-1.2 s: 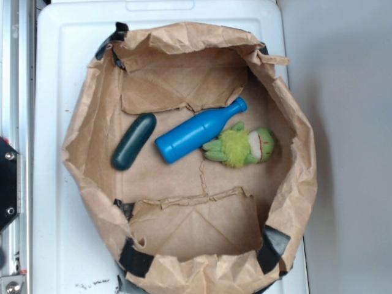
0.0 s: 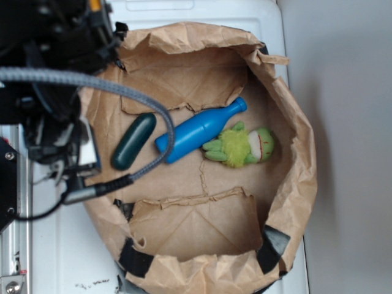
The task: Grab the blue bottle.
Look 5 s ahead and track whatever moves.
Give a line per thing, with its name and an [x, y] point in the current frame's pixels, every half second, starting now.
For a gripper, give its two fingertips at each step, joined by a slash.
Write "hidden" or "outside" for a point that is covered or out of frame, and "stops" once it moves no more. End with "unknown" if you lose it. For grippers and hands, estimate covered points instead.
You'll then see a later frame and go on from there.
blue plastic bottle: [197, 132] [197, 132] [197, 132] [197, 132] [197, 132] [197, 132] [196, 129] [196, 128] [200, 129] [206, 131] [205, 137]
green plush frog: [241, 146] [241, 146] [241, 146] [241, 146] [241, 146] [241, 146] [241, 146] [241, 146] [242, 146] [244, 148] [245, 153]
black robot gripper: [88, 83]/[89, 150] [104, 81]/[107, 147] [133, 84]/[136, 149] [173, 94]/[174, 159] [186, 108]/[185, 172] [204, 126]/[203, 190] [210, 126]/[208, 191] [202, 113]/[199, 171] [199, 104]/[194, 158] [206, 110]/[200, 169] [203, 116]/[196, 176]

